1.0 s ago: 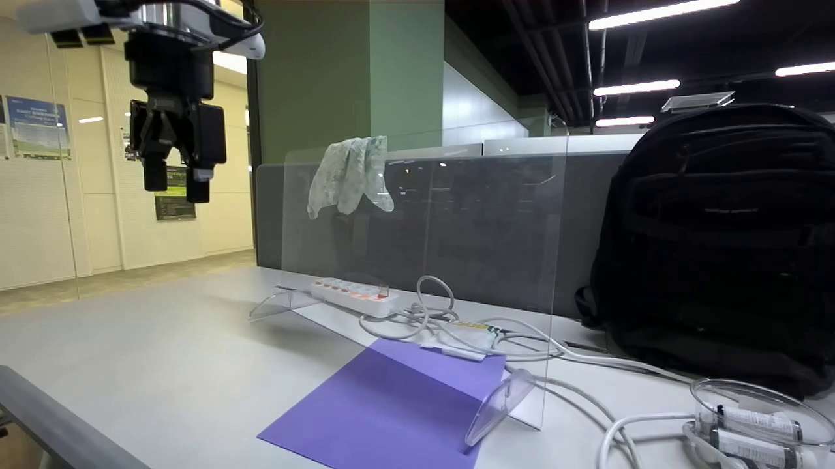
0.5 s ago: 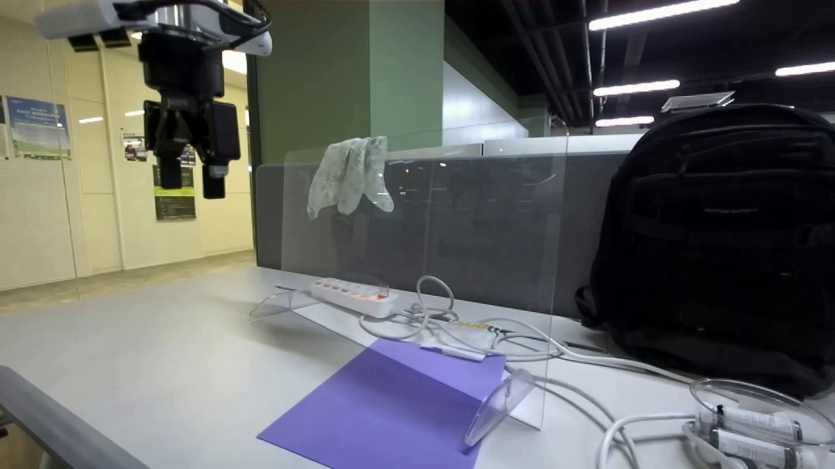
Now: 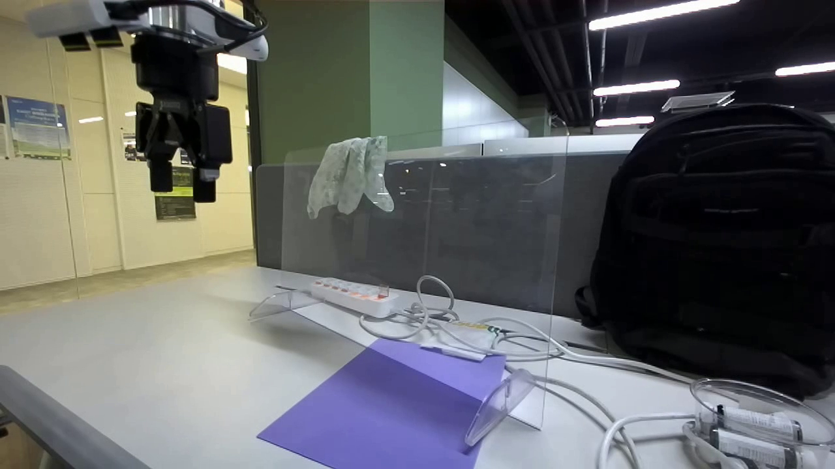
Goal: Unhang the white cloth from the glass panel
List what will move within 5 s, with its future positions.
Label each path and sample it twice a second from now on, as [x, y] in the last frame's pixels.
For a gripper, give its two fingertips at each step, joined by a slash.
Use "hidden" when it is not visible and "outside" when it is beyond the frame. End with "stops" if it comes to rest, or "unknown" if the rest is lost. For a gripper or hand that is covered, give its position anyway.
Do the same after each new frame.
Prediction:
gripper: [205, 200]/[164, 191] [211, 198]/[171, 189] [214, 197]/[173, 189] [288, 162]/[246, 165] [346, 127]/[307, 135] [359, 131]/[322, 135] [361, 144]/[326, 144] [366, 148]/[339, 148] [362, 155]/[349, 155] [362, 159]/[333, 158] [357, 163]/[342, 163]

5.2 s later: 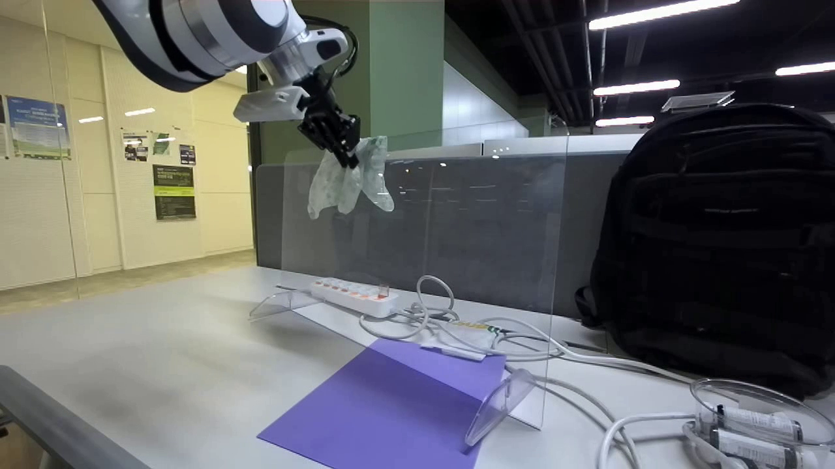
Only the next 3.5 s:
white patterned cloth: [350, 175] [338, 193] [318, 224] [306, 269] [298, 310] [308, 340] [311, 375] [314, 378]
gripper: [355, 165]/[346, 165] [342, 175]/[342, 175] [284, 205]/[284, 205] [267, 208]/[266, 208] [281, 229]/[281, 229] [306, 271]/[306, 271] [327, 290]/[327, 279] [324, 250]/[316, 236]

